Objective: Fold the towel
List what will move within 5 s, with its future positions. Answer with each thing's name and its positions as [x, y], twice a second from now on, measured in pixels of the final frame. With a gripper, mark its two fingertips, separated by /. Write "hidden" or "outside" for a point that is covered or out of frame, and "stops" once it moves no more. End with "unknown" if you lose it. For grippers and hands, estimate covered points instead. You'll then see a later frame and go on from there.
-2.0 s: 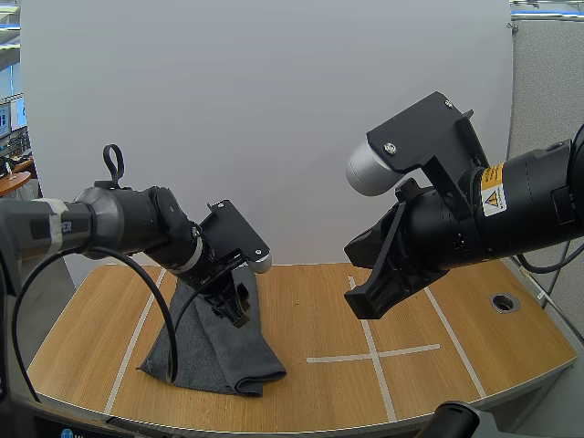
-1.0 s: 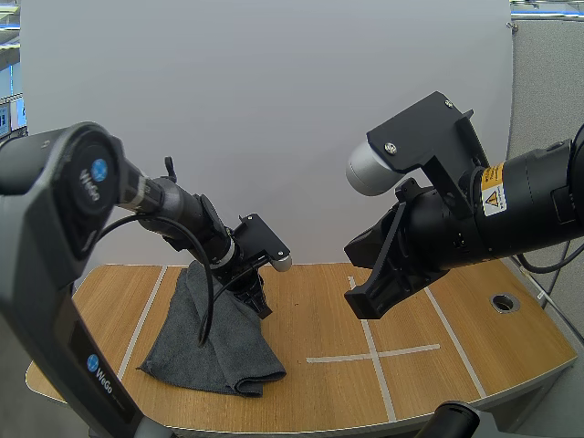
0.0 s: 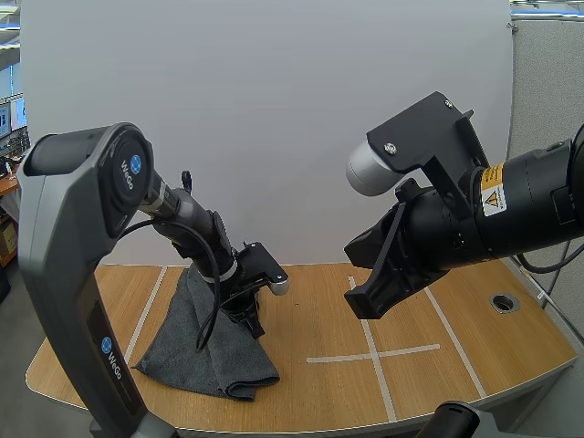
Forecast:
robot's left gripper: [254, 323]/[254, 324] [238, 324]/[239, 324] [216, 322]/[216, 322] [185, 321]/[185, 321] [224, 294]/[225, 295] [257, 318]/[257, 318] [231, 344]/[231, 344] [179, 343]/[179, 344] [164, 320]/[164, 320] [165, 233]/[165, 233] [132, 198]/[132, 198]
robot's right gripper: [351, 254]/[351, 254] [351, 254]/[351, 254] [351, 253]/[351, 253] [351, 253]/[351, 253] [352, 253]/[352, 253] [354, 252]/[354, 252] [354, 252]/[354, 252] [354, 252]/[354, 252] [351, 253]/[351, 253] [328, 272]/[328, 272] [316, 265]/[316, 265]

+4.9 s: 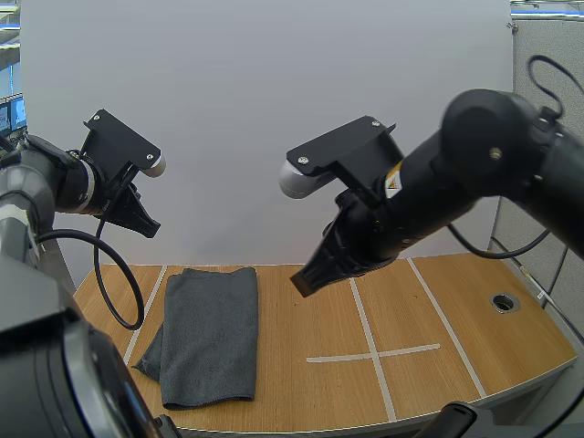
dark gray towel: [204, 339] [204, 339] [204, 339] [204, 339] [204, 339] [204, 339] [207, 341] [243, 349] [266, 357] stops
robot's left gripper: [140, 204]/[140, 204] [154, 186]/[154, 186] [150, 172]/[150, 172] [152, 155]/[152, 155] [152, 155]/[152, 155] [152, 155]/[152, 155] [152, 155]/[152, 155] [152, 155]/[152, 155] [152, 155]/[152, 155] [152, 155]/[152, 155] [151, 147]/[151, 147]
robot's right gripper: [325, 261]/[325, 261] [286, 262]/[286, 262] [283, 275]/[283, 275] [263, 310]/[276, 313] [248, 321]/[267, 327] [241, 316]/[258, 324] [250, 325]/[251, 325] [293, 326]/[293, 326] [320, 336]/[321, 337] [314, 339]/[318, 340] [316, 291]/[337, 296]

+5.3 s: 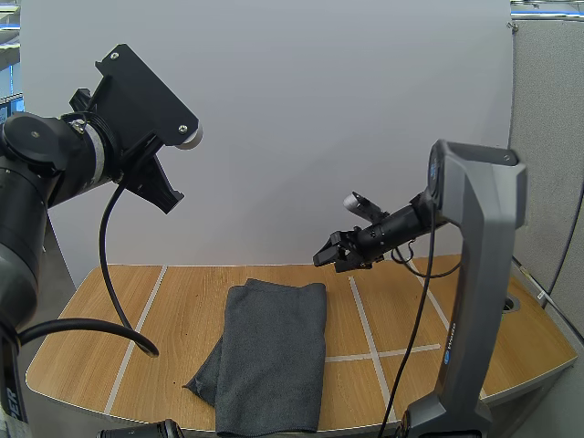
dark gray towel: [268, 360] [268, 360] [268, 360] [266, 362] [270, 361] [287, 350] [309, 344] [314, 349] [318, 355] stops
robot's left gripper: [151, 144]/[151, 144] [151, 144]/[151, 144] [151, 144]/[151, 144] [151, 144]/[151, 144] [151, 144]/[151, 144] [151, 144]/[151, 144] [151, 144]/[151, 144] [151, 144]/[151, 144] [151, 144]/[151, 144] [172, 164]/[172, 164] [202, 254]/[202, 254]
robot's right gripper: [315, 261]/[335, 268] [304, 274]/[324, 280] [294, 283]/[314, 287] [303, 297]/[318, 299] [308, 306]/[310, 306] [362, 302]/[364, 303] [388, 317]/[390, 318] [395, 346]/[397, 347] [412, 350]/[414, 351] stops

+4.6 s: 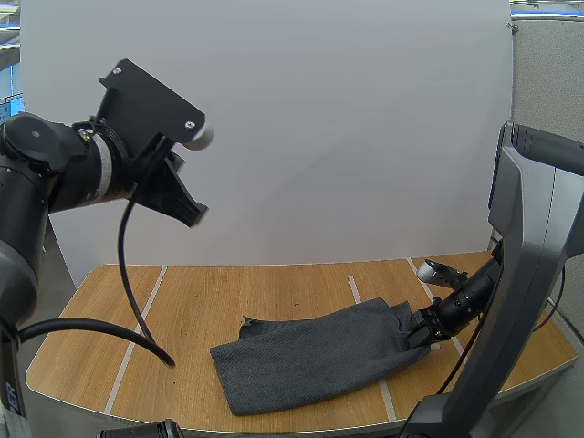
dark gray towel: [319, 356] [319, 356] [319, 356] [319, 356] [319, 356] [319, 356] [321, 354] [325, 352] [328, 349] stops
robot's left gripper: [185, 179]/[185, 179] [203, 268]/[204, 269] [197, 320]/[213, 333] [203, 345]/[215, 358] [207, 335]/[219, 347] [216, 345]/[227, 354] [229, 349]/[229, 350] [248, 324]/[248, 324] [276, 325]/[276, 325] [264, 326]/[264, 326] [262, 325]/[263, 325]
robot's right gripper: [412, 351]/[414, 351] [412, 351]/[414, 351] [411, 350]/[413, 350] [410, 348]/[412, 348] [410, 347]/[412, 347] [410, 347]/[412, 347] [410, 347]/[412, 347] [410, 347]/[412, 347] [410, 347]/[412, 347] [410, 347]/[412, 347] [399, 344]/[422, 347]

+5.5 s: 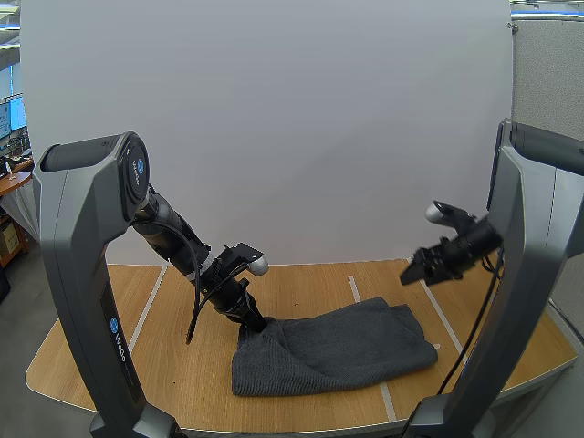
robot's left gripper: [262, 326]/[262, 326] [262, 326]/[262, 326] [262, 326]/[262, 326] [262, 326]/[262, 326] [262, 326]/[262, 326] [262, 326]/[262, 326] [261, 326]/[262, 326] [260, 325]/[260, 325] [260, 325]/[260, 325] [252, 304]/[269, 317] [263, 289]/[265, 290]
robot's right gripper: [401, 281]/[427, 283] [354, 277]/[376, 277] [360, 298]/[382, 297] [362, 299]/[384, 297] [360, 306]/[379, 307] [379, 304]/[381, 304] [392, 300]/[394, 300] [400, 301]/[402, 301] [397, 314]/[398, 314] [388, 292]/[412, 291] [400, 273]/[403, 273]

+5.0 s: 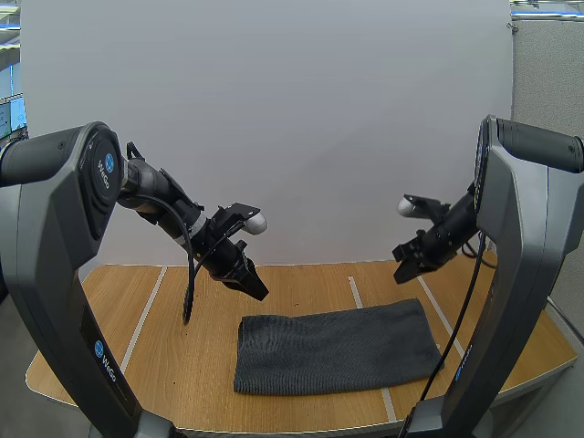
dark gray towel: [337, 349] [337, 349] [337, 349] [336, 349] [335, 349] [325, 344] [301, 335] [284, 329] stops
robot's left gripper: [263, 289]/[265, 290] [267, 320]/[267, 320] [264, 332]/[264, 332] [255, 327]/[255, 327] [249, 327]/[249, 327] [243, 321]/[243, 321] [223, 308]/[223, 308] [213, 292]/[213, 292] [199, 237]/[222, 252] [194, 197]/[220, 217] [190, 176]/[220, 198]
robot's right gripper: [400, 273]/[403, 273] [386, 299]/[386, 299] [392, 321]/[392, 321] [399, 321]/[399, 321] [402, 313]/[402, 313] [407, 281]/[407, 281] [398, 280]/[402, 279] [385, 292]/[395, 292] [362, 304]/[389, 306] [360, 315]/[386, 320] [345, 320]/[369, 326]

